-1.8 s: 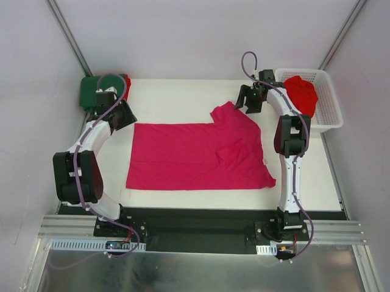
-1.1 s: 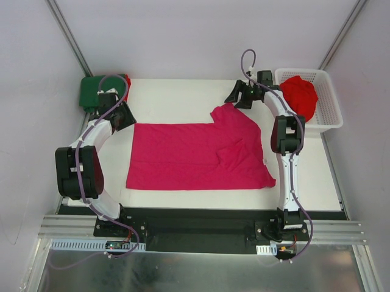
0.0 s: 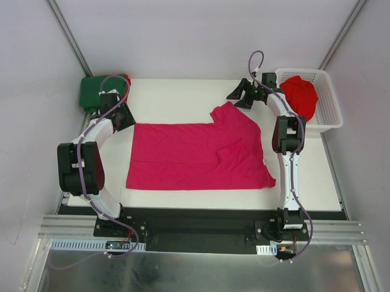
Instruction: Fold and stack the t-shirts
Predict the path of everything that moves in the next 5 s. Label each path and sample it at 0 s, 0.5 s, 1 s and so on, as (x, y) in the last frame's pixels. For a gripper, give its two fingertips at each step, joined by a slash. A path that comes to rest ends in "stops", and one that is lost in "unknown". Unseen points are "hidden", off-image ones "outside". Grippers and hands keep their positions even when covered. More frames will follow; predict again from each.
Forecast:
robot's right gripper: (227, 98)/(234, 105) (228, 100)/(232, 104) (228, 101)/(230, 103) (227, 102)/(232, 107) (229, 105)/(231, 107) stops

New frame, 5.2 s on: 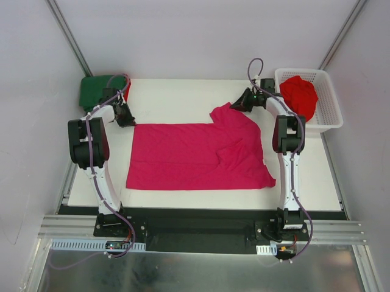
pink t-shirt: (200, 155) (200, 154) (201, 154) (201, 157) (200, 162) (200, 166) (199, 168) stops
robot's left gripper: (136, 123)/(136, 123) (134, 120)/(134, 120) (133, 126)/(133, 125) (131, 132)/(131, 132) (127, 138)/(128, 137) (125, 141)/(126, 141) (124, 151)/(124, 151) (124, 157)/(124, 157) (122, 163)/(123, 163) (124, 171)/(125, 171) (123, 175)/(128, 169)
robot's right gripper: (231, 108)/(231, 108) (234, 108)/(234, 108) (241, 103)/(241, 103) (249, 113)/(249, 113) (256, 127)/(256, 127) (256, 147)/(256, 147) (259, 157)/(259, 157) (261, 164)/(261, 164) (261, 174)/(261, 174) (260, 176)/(260, 176) (260, 177)/(260, 177)

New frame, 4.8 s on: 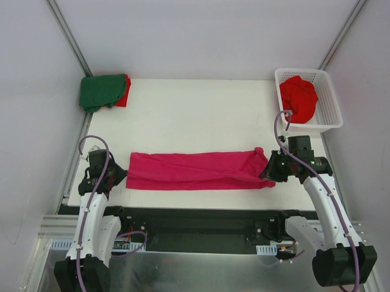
robot's left gripper: (125, 173)/(126, 172) (119, 176)/(127, 167) (117, 165)/(124, 157) (121, 159)/(128, 151) (130, 152)/(135, 147) (190, 152)/(198, 152) (227, 165)/(234, 169) (231, 173)/(236, 178) (236, 171)/(237, 172) stops
robot's right gripper: (260, 177)/(260, 177) (260, 177)/(260, 177) (259, 179)/(259, 179) (258, 187)/(259, 187) (254, 188)/(265, 192) (258, 182)/(269, 187) (260, 183)/(271, 189) stops

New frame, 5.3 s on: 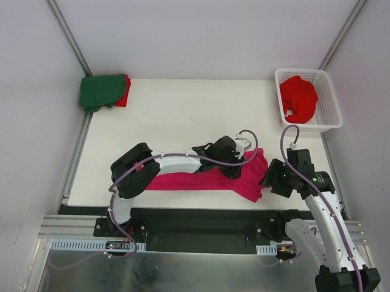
robot's left gripper: (237, 172)/(241, 176) (237, 174)/(241, 178) (234, 175)/(239, 179) (235, 177)/(236, 177) (235, 177)/(236, 177) (235, 177)/(236, 177) (235, 177)/(235, 177) (235, 176)/(235, 177) (234, 176)/(234, 176) (233, 175)/(233, 176) (229, 172)/(230, 173)
robot's right gripper: (260, 184)/(272, 190) (260, 184)/(272, 190) (260, 184)/(272, 190) (260, 184)/(272, 190) (257, 191)/(269, 197) (255, 192)/(266, 199) (254, 191)/(265, 197) (257, 192)/(261, 194) (258, 195)/(258, 195) (261, 189)/(261, 189) (261, 185)/(261, 185)

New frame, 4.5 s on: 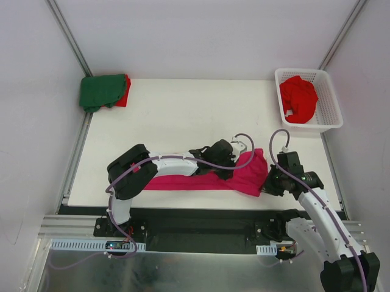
robot's left gripper: (233, 175)/(233, 176) (230, 173)/(230, 173) (224, 170)/(225, 170) (221, 168)/(221, 168) (220, 169)/(220, 169) (220, 170)/(220, 170) (220, 168)/(220, 168) (216, 165)/(220, 167) (207, 161)/(219, 168) (199, 150)/(212, 157) (179, 151)/(184, 152)
robot's right gripper: (260, 189)/(260, 189) (261, 185)/(261, 185) (259, 176)/(259, 176) (255, 165)/(255, 165) (253, 163)/(253, 163) (251, 159)/(251, 159) (251, 158)/(251, 158) (251, 157)/(252, 158) (250, 153)/(258, 155) (248, 152)/(254, 153) (239, 165)/(239, 165)

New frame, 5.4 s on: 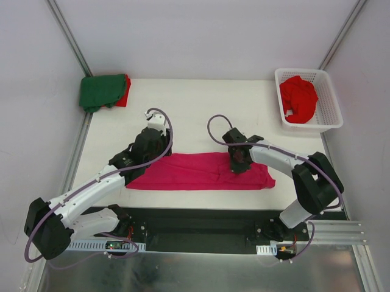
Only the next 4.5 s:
pink t-shirt: (199, 171) (196, 168) (190, 160) (185, 157) (180, 153) (175, 150) stops
robot's left gripper: (164, 140)/(172, 142) (153, 139)/(161, 141) (143, 140)/(153, 141) (138, 140)/(148, 141) (133, 142)/(143, 142) (130, 142)/(140, 142) (131, 145)/(141, 145) (146, 155)/(152, 155) (148, 162)/(148, 162) (151, 164)/(151, 164)
robot's right gripper: (236, 172)/(236, 172) (233, 166)/(233, 166) (225, 151)/(225, 151) (220, 138)/(220, 138) (211, 132)/(211, 132) (206, 127)/(206, 127) (204, 121)/(204, 121) (211, 105)/(211, 105) (221, 117)/(221, 117) (226, 124)/(226, 124)

